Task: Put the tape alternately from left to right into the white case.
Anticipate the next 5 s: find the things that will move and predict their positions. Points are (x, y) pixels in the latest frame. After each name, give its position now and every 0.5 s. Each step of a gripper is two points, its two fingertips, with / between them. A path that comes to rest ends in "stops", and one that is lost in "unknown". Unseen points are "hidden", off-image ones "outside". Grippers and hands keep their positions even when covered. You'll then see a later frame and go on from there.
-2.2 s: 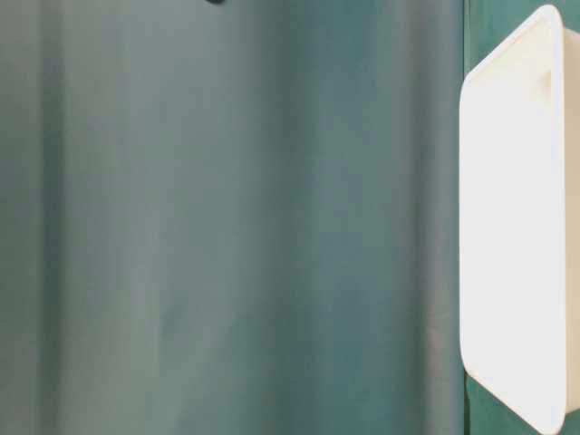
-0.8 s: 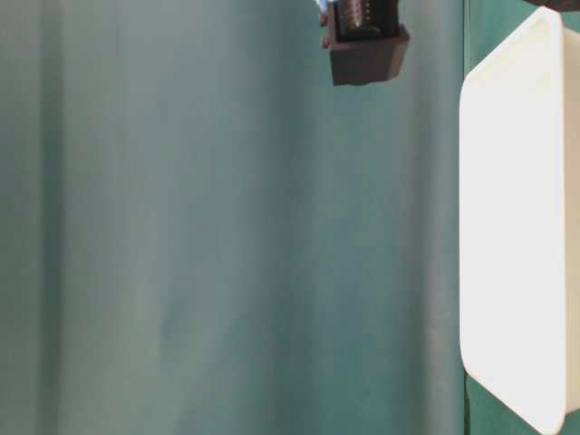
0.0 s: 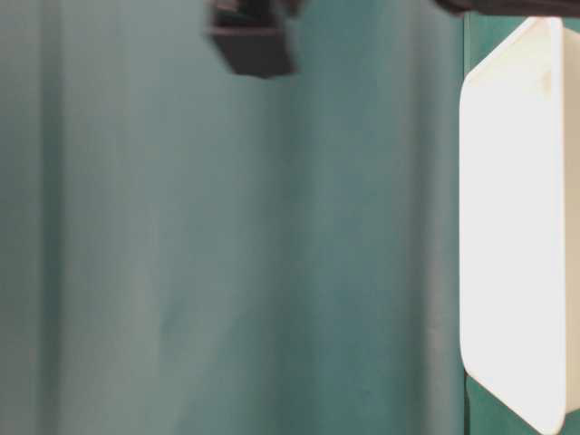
red tape roll: hidden hidden hidden (513, 209) (528, 215) (539, 222) (550, 228) stops
right gripper: outside outside outside (502, 209)/(497, 207) (512, 215)/(506, 213) (508, 219)/(503, 218) (505, 224)/(499, 222) (470, 203)/(463, 208) (434, 171)/(408, 179) (465, 120)/(434, 140) (474, 120)/(443, 140)

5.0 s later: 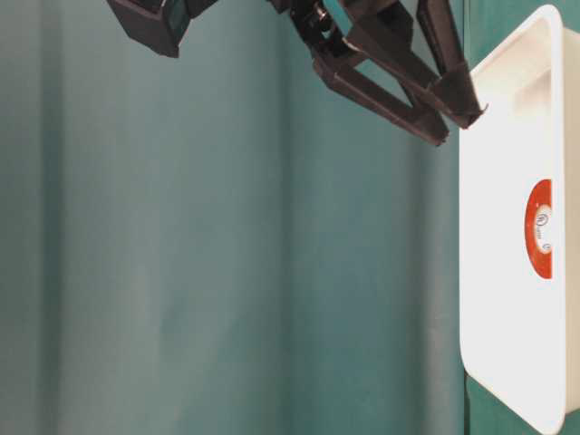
teal tape roll: hidden hidden hidden hidden hidden hidden hidden hidden (546, 428) (493, 400) (470, 366)
right gripper: (474, 120)/(443, 140) (475, 120)/(444, 140) (476, 120)/(444, 140) (483, 119)/(450, 140) (489, 118)/(457, 139) (495, 113)/(461, 135) (498, 111)/(464, 133) (498, 111)/(464, 133) (498, 111)/(465, 133) (500, 110)/(465, 132) (503, 108)/(468, 130)
left gripper: outside outside outside outside outside outside outside outside outside (451, 381)/(444, 375) (456, 365)/(447, 361)

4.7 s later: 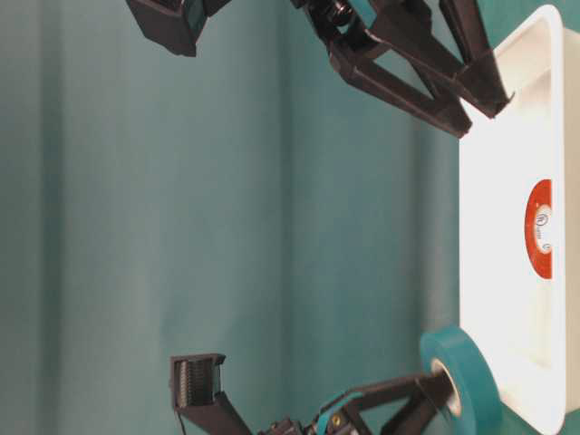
teal tape roll: (462, 384) (475, 356) (487, 327) (499, 299) (514, 295) stops
right gripper: (500, 110)/(466, 132) (504, 106)/(469, 129) (508, 103)/(472, 126) (512, 100)/(476, 123) (512, 100)/(476, 123) (512, 100)/(476, 123) (512, 100)/(476, 123) (512, 100)/(476, 123) (530, 95)/(503, 120) (573, 83)/(566, 112) (578, 93)/(578, 120)
left gripper: (451, 381)/(444, 375) (458, 356)/(449, 352) (465, 332)/(455, 329) (471, 307)/(460, 306) (472, 310)/(455, 311) (470, 326)/(444, 324) (491, 353)/(449, 337) (532, 383)/(484, 355) (554, 402)/(506, 373) stops

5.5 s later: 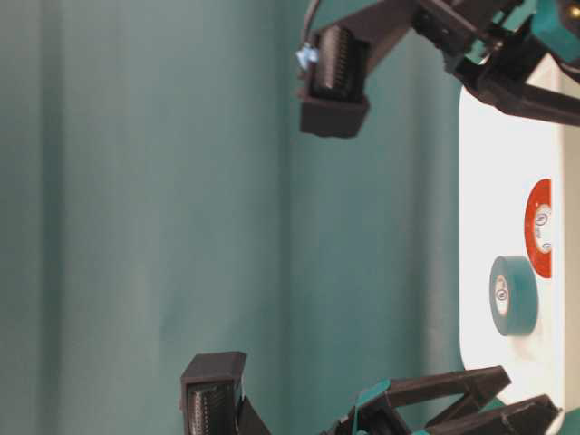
blue tape roll: hidden hidden hidden (568, 166) (531, 140) (512, 127) (504, 118) (518, 117) (539, 119) (546, 118) (546, 118)
right gripper: (578, 101)/(578, 125) (578, 113)/(578, 134) (578, 124)/(578, 132) (578, 143)/(575, 150) (565, 134)/(543, 138) (547, 129)/(525, 131) (534, 125)/(514, 125) (546, 123)/(524, 123) (548, 125)/(516, 127) (548, 127)/(513, 128) (554, 126)/(517, 132)
left gripper: (555, 403)/(507, 374) (555, 403)/(507, 374) (555, 403)/(507, 374) (556, 405)/(508, 376) (557, 407)/(509, 378) (557, 408)/(509, 378) (557, 408)/(509, 378) (557, 408)/(509, 378) (557, 408)/(509, 378) (562, 411)/(513, 380) (572, 421)/(533, 391)

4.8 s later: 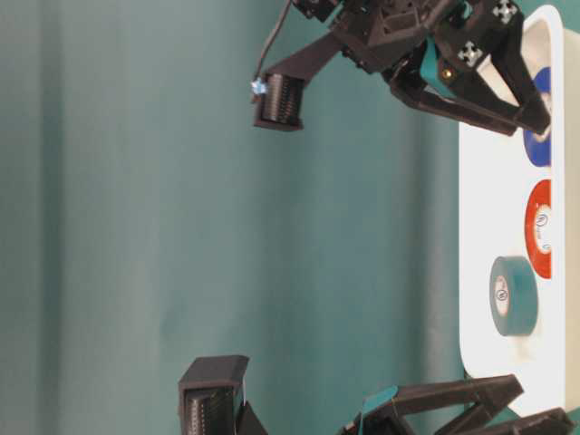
right gripper: (546, 127)/(513, 130) (566, 124)/(524, 136) (578, 121)/(531, 140) (578, 121)/(532, 140) (578, 120)/(534, 139) stops
left gripper: (570, 416)/(519, 382) (576, 428)/(555, 405) (578, 433)/(577, 420) (578, 433)/(578, 421) (578, 428)/(578, 407) (578, 413)/(578, 380) (578, 399)/(578, 372) (578, 394)/(578, 370) (578, 397)/(578, 386) (547, 382)/(530, 374) (515, 368)/(480, 362)

